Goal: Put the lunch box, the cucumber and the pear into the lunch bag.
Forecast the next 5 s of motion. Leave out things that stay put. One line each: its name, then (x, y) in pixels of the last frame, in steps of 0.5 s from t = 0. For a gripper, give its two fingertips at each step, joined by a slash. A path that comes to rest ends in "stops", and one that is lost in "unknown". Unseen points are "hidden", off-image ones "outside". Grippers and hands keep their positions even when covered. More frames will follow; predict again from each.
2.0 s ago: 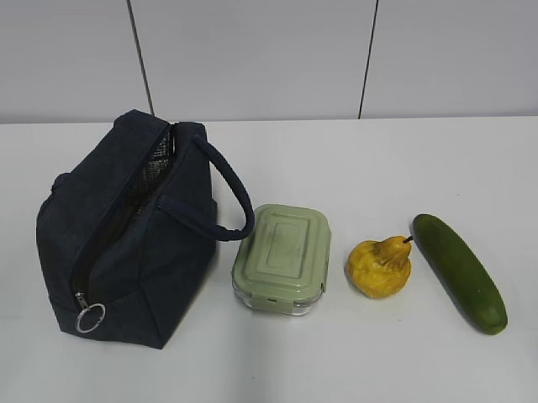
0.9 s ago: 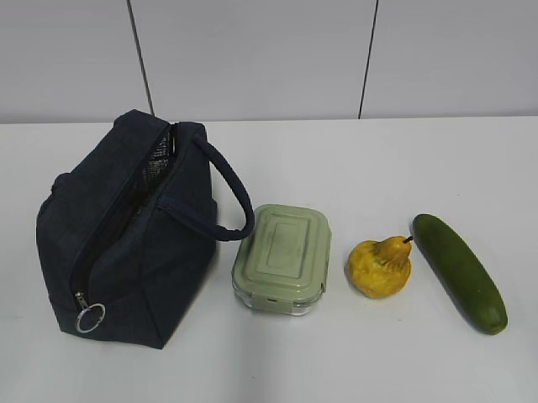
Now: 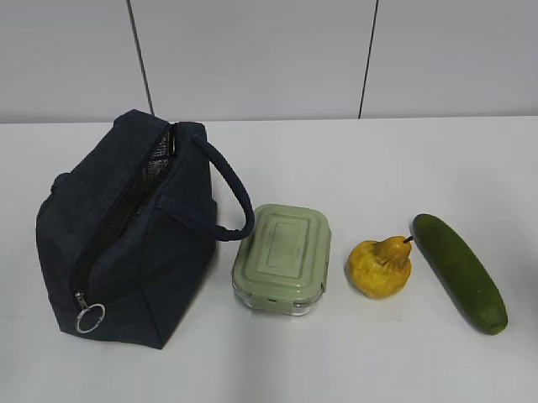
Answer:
green cucumber: (460, 273) (460, 273) (460, 273) (460, 273) (460, 273) (460, 273) (460, 273) (460, 273) (460, 273) (461, 273) (432, 170)
robot's left gripper: outside outside outside outside outside (32, 209)/(60, 213) (40, 209)/(65, 213) (51, 225)/(70, 228) (60, 221)/(61, 221) stops
robot's right gripper: outside (494, 236)/(536, 235) (472, 250)/(513, 250) (466, 249)/(507, 250) (466, 247)/(506, 247) (465, 243)/(505, 242) (448, 238)/(486, 235) (444, 237)/(482, 232) (449, 247)/(486, 240) (447, 290)/(480, 284) (427, 196)/(451, 197)

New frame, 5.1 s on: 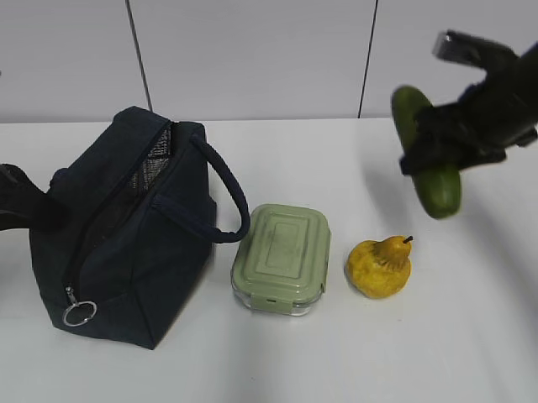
yellow pear: (379, 267) (379, 267) (379, 267) (379, 267) (379, 267) (379, 267) (379, 267) (379, 267) (379, 265) (362, 231) (203, 172)
green cucumber: (426, 151) (159, 85) (134, 139) (140, 156) hidden hidden hidden hidden hidden hidden hidden
robot's right gripper: (399, 164)/(423, 166) (136, 96)/(167, 103) (118, 160)/(147, 162) (124, 185)/(163, 181) (127, 148)/(167, 141) (234, 153)/(269, 135) (347, 171)/(385, 159) (384, 252)/(421, 236) (378, 254)/(396, 246) (381, 206)/(395, 201) (180, 69)/(195, 67)

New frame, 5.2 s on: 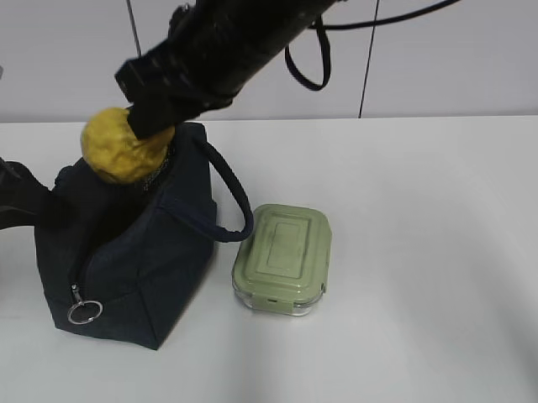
green-lidded lunch box: (282, 259) (282, 259) (282, 259) (282, 259) (282, 259) (281, 258) (276, 258) (288, 252) (236, 150) (182, 81) (167, 130)
yellow pear: (126, 144) (145, 208) hidden hidden hidden hidden hidden hidden hidden hidden hidden
robot's right gripper: (147, 122)/(162, 118) (153, 172)/(183, 159) (274, 161)/(308, 160) (321, 224)/(347, 245) (305, 246)/(328, 274) (302, 241)/(324, 267) (289, 249)/(312, 269) (307, 245)/(320, 257) (344, 137)/(356, 151) (175, 57)/(199, 72) (203, 164)/(228, 169)

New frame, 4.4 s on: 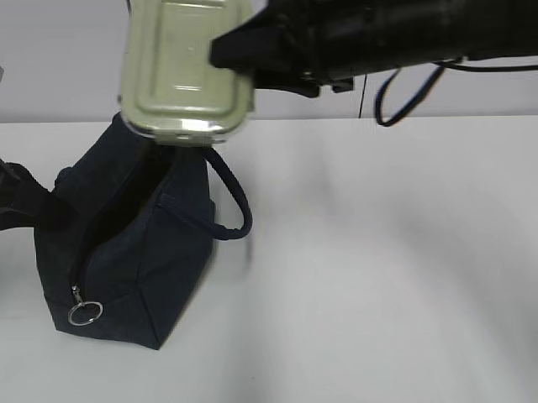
dark blue lunch bag: (129, 228) (131, 228) (133, 228) (134, 228) (132, 228) (129, 228) (169, 223) (240, 221) (259, 227) stops
green-lidded lunch box: (187, 67) (171, 116) (155, 165) (142, 206) (139, 219) (136, 231) (172, 229) (238, 226) (254, 235) hidden hidden
robot's left gripper: (66, 219)/(66, 219) (67, 218)/(67, 218) (68, 216)/(69, 216) (68, 217)/(68, 217) (67, 218)/(67, 218) (67, 218)/(67, 218) (86, 208)/(86, 208) (196, 204)/(196, 204) (188, 187)/(206, 190) (111, 162)/(133, 170) (83, 186)/(105, 196)
robot's right gripper: (210, 50)/(232, 67) (183, 139)/(208, 146) (201, 183)/(225, 190) (135, 174)/(170, 183) (160, 154)/(200, 155) (181, 188)/(212, 187) (238, 179)/(239, 179) (301, 194)/(302, 194) (280, 188)/(323, 179) (268, 136)/(316, 122) (239, 339)/(288, 280)

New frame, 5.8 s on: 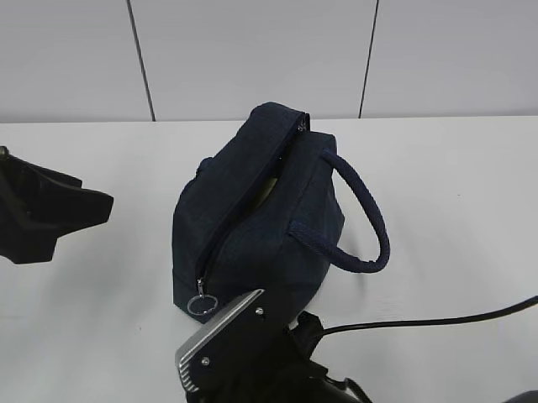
robot's left gripper: (85, 196)/(106, 207) (87, 203)/(107, 213) (87, 204)/(107, 215) (87, 204)/(107, 215) (87, 204)/(107, 215) (87, 204)/(107, 214) (88, 208)/(106, 218) (144, 236)/(155, 252) (154, 222)/(160, 241) (177, 230)/(184, 247) (209, 251)/(210, 254)
robot's right gripper: (185, 373)/(222, 337) (174, 336)/(213, 310) (197, 327)/(235, 305) (196, 326)/(216, 312) (201, 322)/(211, 315) (194, 311)/(194, 311) (202, 263)/(202, 263) (210, 237)/(210, 237) (201, 245)/(201, 245) stops

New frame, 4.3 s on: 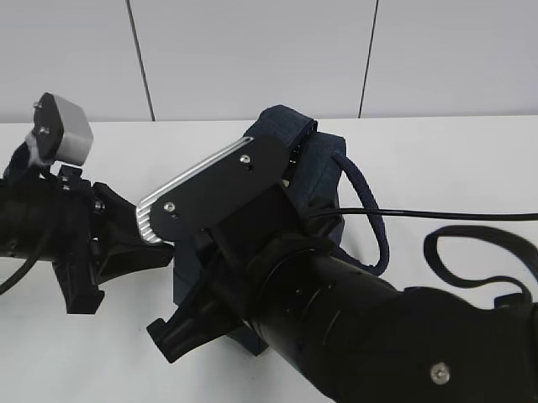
dark blue lunch bag: (261, 228) (263, 230) (267, 229) (271, 227) (270, 226) (268, 226) (270, 226) (271, 227) (272, 235) (269, 231) (268, 229)
robot's left gripper: (167, 235)/(174, 253) (205, 244)/(210, 259) (210, 250)/(210, 251) (212, 248)/(212, 249) (210, 246)/(210, 246) (209, 241)/(209, 242) (209, 242)/(209, 243) (207, 246)/(207, 246) (206, 246)/(206, 246) (198, 241)/(204, 249) (133, 249)/(147, 267)
robot's right gripper: (199, 248)/(199, 248) (198, 250)/(198, 250) (214, 184)/(214, 184) (257, 130)/(257, 130) (251, 125)/(251, 125) (260, 129)/(260, 129) (289, 90)/(289, 90) (327, 83)/(327, 83) (349, 136)/(349, 136) (335, 135)/(344, 141) (360, 117)/(386, 120)

